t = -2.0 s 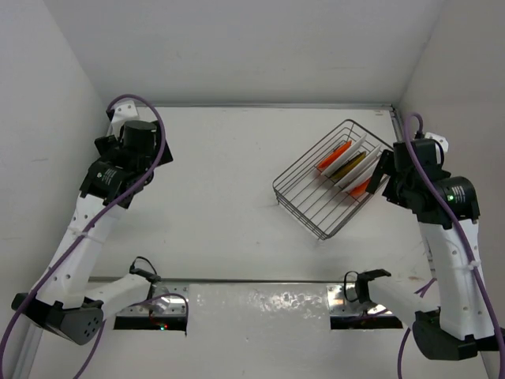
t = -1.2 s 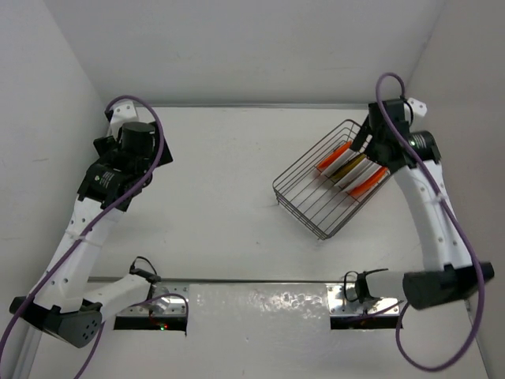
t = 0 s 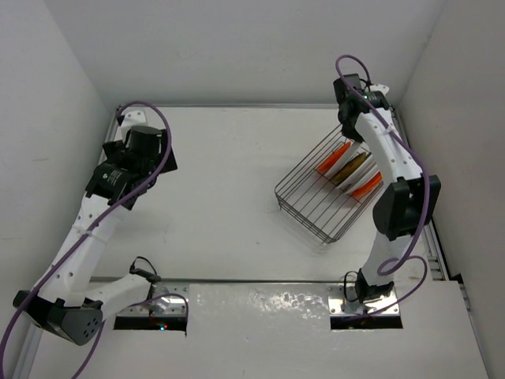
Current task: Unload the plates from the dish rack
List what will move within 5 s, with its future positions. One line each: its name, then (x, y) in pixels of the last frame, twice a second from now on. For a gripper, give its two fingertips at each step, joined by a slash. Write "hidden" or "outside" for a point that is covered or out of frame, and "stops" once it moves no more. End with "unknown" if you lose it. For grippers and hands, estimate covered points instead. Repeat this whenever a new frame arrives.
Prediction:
green-rimmed white plate: (344, 158) (319, 151) (281, 144) (255, 138) (240, 150) (227, 162) stops
green-rimmed white plate: (358, 169) (358, 169) (358, 169) (358, 169) (358, 169) (358, 169) (358, 169) (359, 168) (362, 164) (356, 124) (269, 141)
robot's left gripper: (129, 166)/(164, 157) (166, 142)/(198, 134) (214, 125)/(236, 118) (230, 143)/(232, 142) (204, 162)/(205, 162) (193, 174)/(211, 160) (166, 161)/(190, 147) (163, 174)/(189, 161) (165, 171)/(190, 158) (196, 147)/(214, 134) (234, 141)/(248, 130)
robot's right gripper: (360, 139)/(361, 140) (374, 118)/(375, 118) (310, 129)/(310, 129) (285, 120)/(285, 120) (311, 121)/(338, 132) (367, 141)/(397, 150) (369, 144)/(383, 148) (367, 159)/(374, 161) (378, 146)/(379, 147) (380, 119)/(381, 120) (297, 136)/(297, 136)

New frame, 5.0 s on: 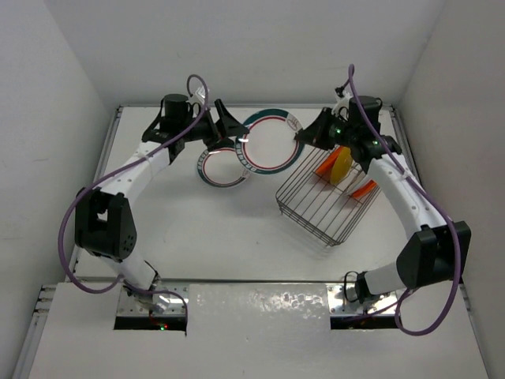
green-rimmed white plate: (269, 141) (257, 140) (224, 160) stops
white plate with red characters: (366, 173) (366, 173) (366, 173) (366, 173) (366, 173) (366, 172) (372, 130) (290, 123) (252, 132) (221, 155) (222, 163)
robot's left gripper: (234, 141)/(248, 131) (232, 142)/(233, 141) (200, 166)/(205, 161) (189, 183)/(211, 170) (178, 175)/(203, 164) (178, 178)/(203, 167) (194, 157)/(216, 146) (237, 138)/(249, 129) (237, 141)/(238, 140) (210, 162)/(212, 160) (198, 173)/(218, 157)
robot's right gripper: (296, 136)/(297, 136) (283, 127)/(302, 136) (340, 129)/(373, 139) (375, 159)/(407, 167) (374, 164)/(380, 166) (381, 161)/(382, 162) (398, 125)/(399, 125) (306, 123)/(306, 123) (283, 120)/(301, 129) (333, 148)/(360, 160) (355, 148)/(386, 160)

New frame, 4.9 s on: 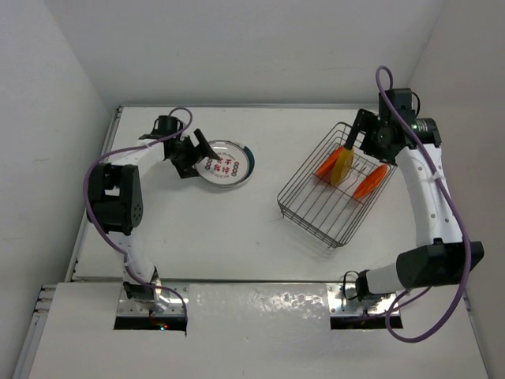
small orange plate: (370, 182) (370, 182) (370, 182) (369, 182) (380, 153) (317, 139) (278, 136) (248, 202) (241, 221) stops
robot's left gripper: (200, 174)/(219, 159) (191, 171)/(213, 157) (183, 156)/(208, 144) (184, 162)/(208, 151) (190, 147)/(213, 134) (250, 134)/(265, 125) (257, 135)/(258, 134) (228, 206)/(230, 206) (209, 219)/(232, 211) (203, 214)/(228, 208) (202, 215)/(227, 209)
robot's right gripper: (350, 148)/(381, 159) (379, 164)/(406, 176) (376, 172)/(386, 176) (381, 181)/(383, 182) (400, 159)/(401, 160) (336, 142)/(337, 142) (291, 134)/(296, 136) (329, 145)/(359, 154) (336, 155)/(358, 158) (338, 159)/(357, 161) (333, 165)/(350, 167)

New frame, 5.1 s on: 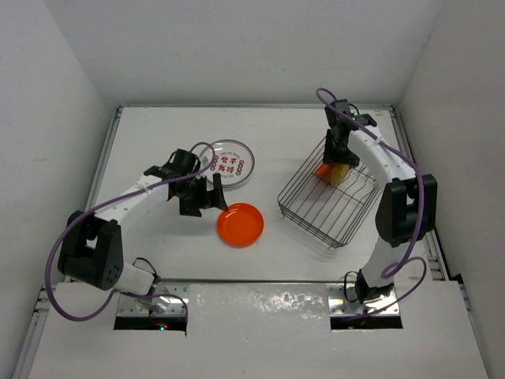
yellow patterned plate: (342, 165) (343, 166) (346, 168) (351, 156) (327, 130) (271, 134) (255, 177) (243, 219) (242, 224) stops
small orange plate: (332, 160) (332, 160) (331, 160) (328, 163) (328, 163) (328, 163) (328, 163) (328, 163) (328, 164) (335, 153) (333, 143)
robot's left gripper: (202, 215)/(227, 209) (201, 214)/(227, 208) (202, 211)/(227, 206) (209, 184)/(234, 178) (244, 138)/(259, 131) (254, 135)/(254, 134) (231, 191)/(233, 190) (214, 215)/(231, 210) (204, 189)/(230, 184) (200, 192)/(227, 188) (215, 153)/(240, 149)
robot's right gripper: (333, 165)/(349, 167) (339, 166)/(352, 168) (351, 165)/(354, 165) (363, 150)/(365, 150) (337, 131)/(338, 131) (287, 134)/(287, 135) (304, 130)/(330, 139) (325, 156)/(355, 162) (335, 159)/(345, 160) (345, 150)/(346, 150) (360, 138)/(361, 138)

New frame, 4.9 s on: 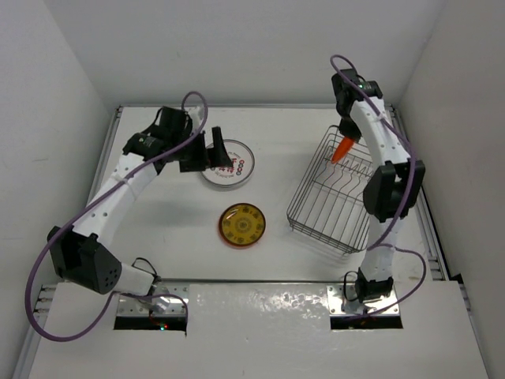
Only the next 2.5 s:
small orange plate: (345, 146) (295, 137) (268, 157) (243, 193) (237, 222) (241, 223)
robot's left gripper: (207, 168)/(233, 164) (241, 134)/(257, 128) (247, 135)/(249, 134) (228, 201)/(230, 201) (215, 210)/(233, 207) (174, 166)/(205, 161)
robot's right gripper: (357, 140)/(358, 140) (305, 135)/(306, 135) (275, 138)/(275, 138) (295, 148)/(319, 155) (309, 162)/(336, 167) (346, 163)/(381, 164)

